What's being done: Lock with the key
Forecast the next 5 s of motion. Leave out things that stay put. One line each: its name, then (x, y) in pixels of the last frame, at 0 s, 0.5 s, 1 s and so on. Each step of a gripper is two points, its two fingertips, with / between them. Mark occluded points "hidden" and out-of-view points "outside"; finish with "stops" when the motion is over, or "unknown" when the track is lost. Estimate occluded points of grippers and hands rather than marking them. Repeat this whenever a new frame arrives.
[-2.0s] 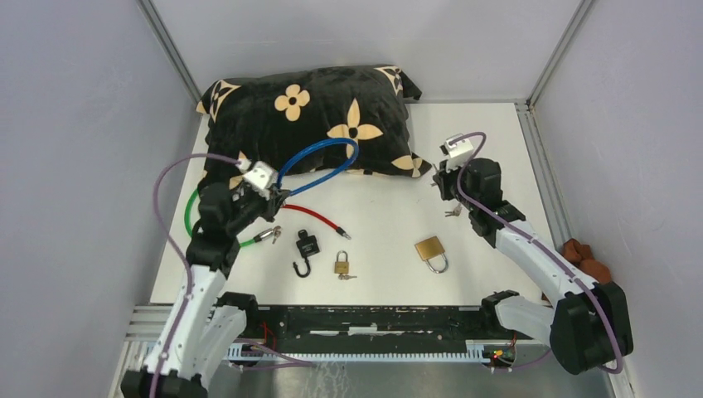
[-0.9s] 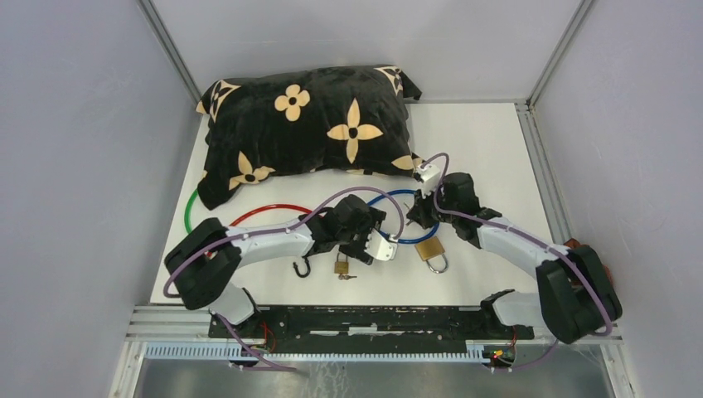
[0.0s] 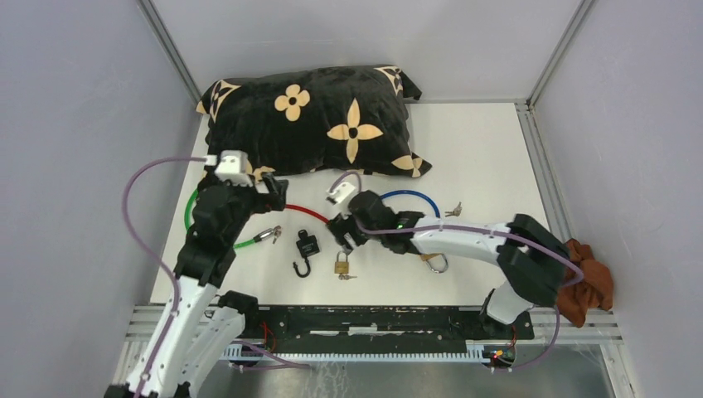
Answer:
black padlock: (305, 252) (305, 252) (309, 252) (312, 251) (316, 251) (319, 251) (323, 251) (326, 251) stops
robot's left gripper: (256, 179)/(287, 180) (240, 186)/(271, 184) (244, 186)/(274, 185) (286, 209)/(299, 230) (315, 242)/(306, 269) (319, 249)/(314, 261) (325, 230)/(328, 241) (330, 234)/(335, 240) (333, 238)/(336, 244) stops
robot's right gripper: (339, 238)/(358, 218) (302, 261)/(321, 239) (310, 250)/(318, 240) (327, 259)/(335, 246) (322, 267)/(325, 253) (323, 269)/(325, 256) (329, 241)/(334, 218) (347, 217)/(358, 187) (341, 267)/(339, 239) (336, 265)/(333, 239) (333, 254)/(332, 236)

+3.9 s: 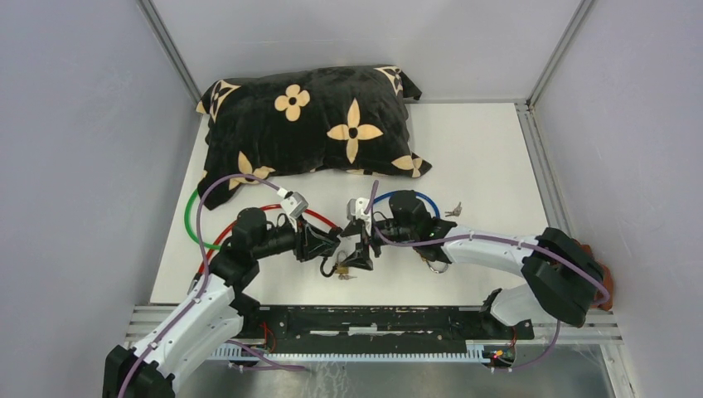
small silver keys: (454, 210) (451, 211) (449, 212) (447, 213) (445, 214) (442, 215) (440, 216) (438, 217) (436, 218) stops
robot's left gripper: (331, 237)/(335, 243) (333, 237)/(337, 245) (334, 239)/(337, 246) (334, 239)/(337, 247) (335, 236)/(339, 243) (343, 245)/(346, 249) (348, 236)/(350, 241) (349, 236)/(351, 241) (334, 207)/(342, 233) (341, 221)/(343, 249) (343, 221)/(343, 221)
robot's right gripper: (341, 262)/(342, 235) (336, 266)/(334, 241) (334, 252)/(333, 234) (330, 254)/(329, 241) (333, 253)/(333, 240) (342, 261)/(343, 251) (339, 261)/(339, 246) (338, 254)/(338, 248) (343, 231)/(346, 226) (346, 214)/(349, 210) (348, 210)/(350, 206)

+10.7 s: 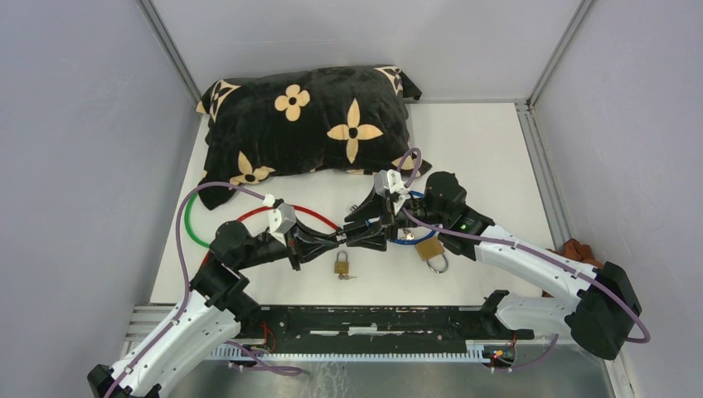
black padlock: (351, 234) (349, 232) (347, 230) (344, 228) (342, 226) (340, 224) (337, 222) (335, 220) (332, 218) (330, 216) (328, 214)
robot's left gripper: (337, 240)/(337, 240) (338, 243)/(338, 243) (333, 233)/(337, 247) (332, 230)/(335, 239) (335, 232)/(335, 232) (338, 226)/(338, 226) (335, 215)/(335, 215) (333, 208)/(333, 208) (330, 205)/(330, 205) (331, 203)/(331, 203) (329, 197)/(329, 197)
robot's right gripper: (347, 243)/(345, 220) (347, 242)/(345, 228) (348, 243)/(347, 233) (347, 237)/(346, 226) (346, 235)/(345, 224) (343, 230)/(342, 219) (336, 221)/(336, 210) (332, 215)/(332, 204) (327, 210)/(325, 199) (328, 208)/(327, 196) (324, 202)/(323, 190)

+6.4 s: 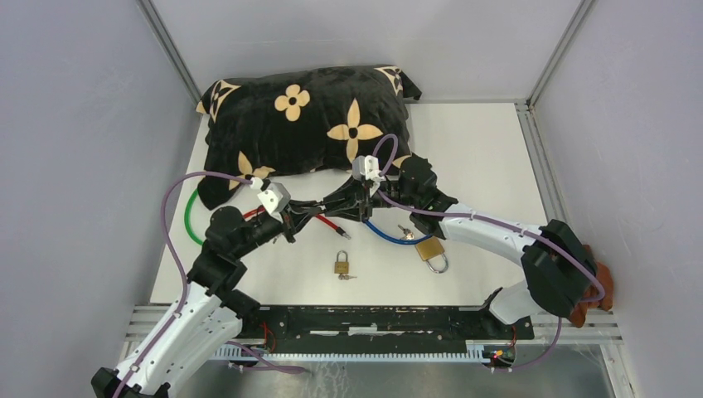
small silver keys: (405, 232) (408, 231) (411, 229) (414, 228) (417, 227) (419, 226) (422, 224) (425, 223) (428, 222) (431, 220) (433, 219)
robot's left gripper: (325, 208)/(325, 208) (323, 199)/(323, 199) (327, 207)/(327, 207) (321, 204)/(323, 207) (312, 200)/(324, 218) (320, 225)/(325, 243) (323, 223)/(328, 244) (331, 228)/(332, 234) (332, 228)/(334, 239) (333, 228)/(334, 236) (331, 225)/(331, 225)
robot's right gripper: (322, 215)/(322, 204) (319, 208)/(320, 196) (328, 213)/(328, 201) (322, 215)/(325, 202) (323, 218)/(325, 206) (339, 226)/(338, 214) stops

